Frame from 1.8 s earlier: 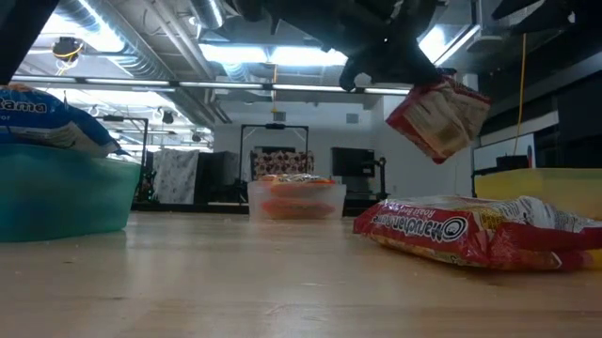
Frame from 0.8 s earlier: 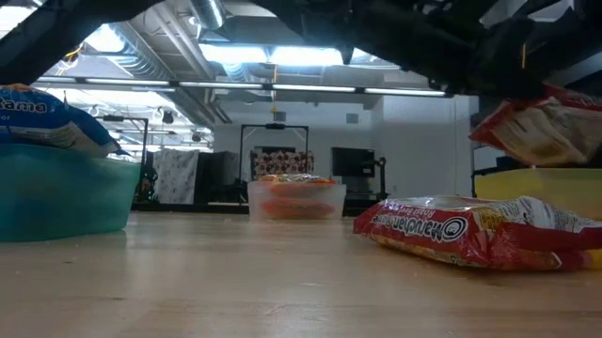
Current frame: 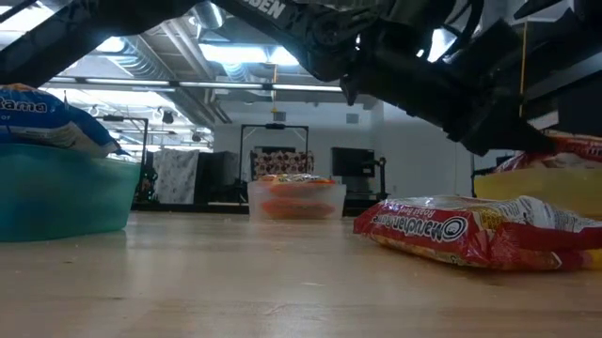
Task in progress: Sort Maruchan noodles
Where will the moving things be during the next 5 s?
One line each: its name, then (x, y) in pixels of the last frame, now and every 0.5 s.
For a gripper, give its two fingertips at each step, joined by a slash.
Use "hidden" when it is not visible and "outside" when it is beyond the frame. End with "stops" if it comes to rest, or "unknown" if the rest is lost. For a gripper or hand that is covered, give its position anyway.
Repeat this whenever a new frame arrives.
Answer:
red Maruchan noodle packet: (558, 164) (561, 168) (564, 172) (567, 176) (570, 181) (573, 186) stops
robot's left gripper: (550, 143)/(551, 143) (543, 162)/(547, 165) (528, 138)/(539, 138) (452, 62)/(458, 52) (408, 17)/(414, 8) (406, 18)/(412, 8) (406, 17)/(412, 7) (368, 111)/(366, 104) (365, 183)/(355, 185) (385, 194)/(376, 202) (388, 219)/(383, 231)
robot's right gripper: (521, 14)/(535, 38) (523, 16)/(535, 40) (523, 16)/(535, 41) (492, 85)/(505, 109) (498, 119)/(496, 148) (526, 164)/(520, 179) (524, 166)/(519, 176) (503, 29)/(492, 58) stops

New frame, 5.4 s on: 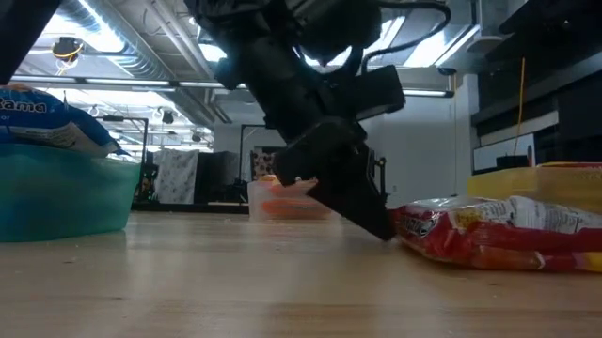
red Maruchan noodle packet: (500, 234) (482, 223) (459, 206) (424, 167) (414, 138) (428, 112) (448, 94) (474, 105) (486, 110) (489, 108) (489, 118)
robot's left gripper: (389, 228)/(388, 236) (400, 242)/(400, 242) (385, 168)/(385, 168) (401, 110)/(401, 110) (400, 91)/(400, 91) (403, 62)/(403, 62) (434, 54)/(434, 54) (466, 57)/(466, 57) (471, 62)/(471, 62) (471, 57)/(471, 57) (472, 66)/(472, 67)
robot's right gripper: (504, 26)/(492, 55) (503, 28)/(493, 57) (497, 30)/(491, 60) (490, 4)/(485, 42) outside/(484, 8) outside outside outside stops

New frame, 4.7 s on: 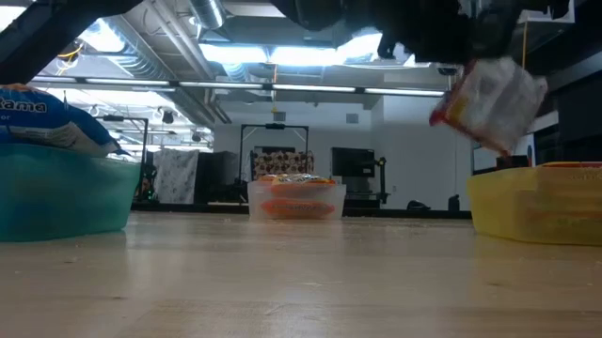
red Maruchan noodle packet: (491, 105) (488, 126) (506, 132) (544, 148) (559, 155) stops
robot's left gripper: (472, 56)/(472, 56) (476, 75)/(476, 75) (500, 81)/(500, 81) (542, 76)/(548, 76) (555, 78)/(568, 76) outside outside outside outside (159, 32)/(153, 23) (165, 52)/(161, 46)
robot's right gripper: outside outside outside outside outside/(496, 17) (500, 4)/(501, 33) (505, 2)/(511, 29) outside outside (576, 9)/(510, 58) (535, 36)/(488, 74)

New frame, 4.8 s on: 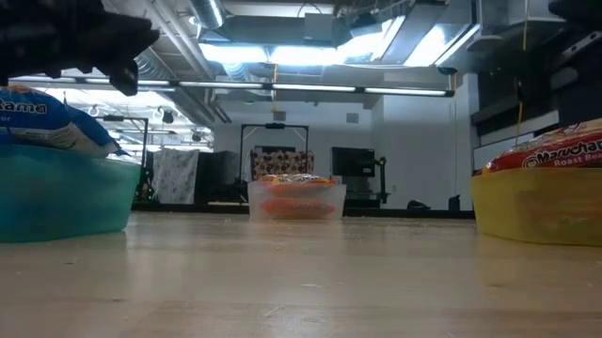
robot's left gripper: (158, 32)/(152, 24) (166, 64)/(163, 58) (165, 83)/(162, 79) (159, 80)/(155, 75) (155, 73)/(150, 66) (153, 75)/(148, 68) (160, 81)/(156, 75) stops
robot's right gripper: (557, 1)/(499, 48) (522, 55)/(480, 92) (507, 54)/(470, 88) (538, 53)/(483, 88) (547, 52)/(488, 97) (530, 53)/(483, 88) (560, 35)/(495, 73) (517, 41)/(477, 79) (481, 72)/(465, 100) outside/(485, 39) (521, 25)/(478, 63)

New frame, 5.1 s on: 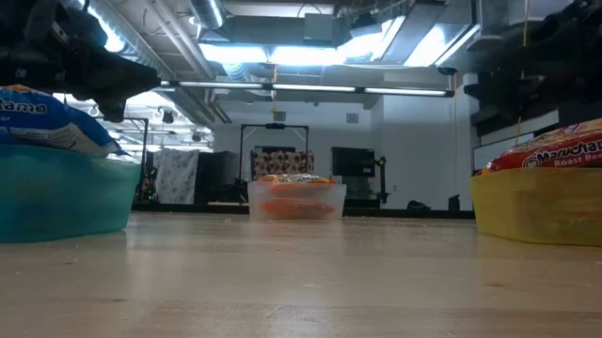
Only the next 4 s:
robot's right gripper: (500, 54)/(470, 85) (494, 73)/(469, 98) stops

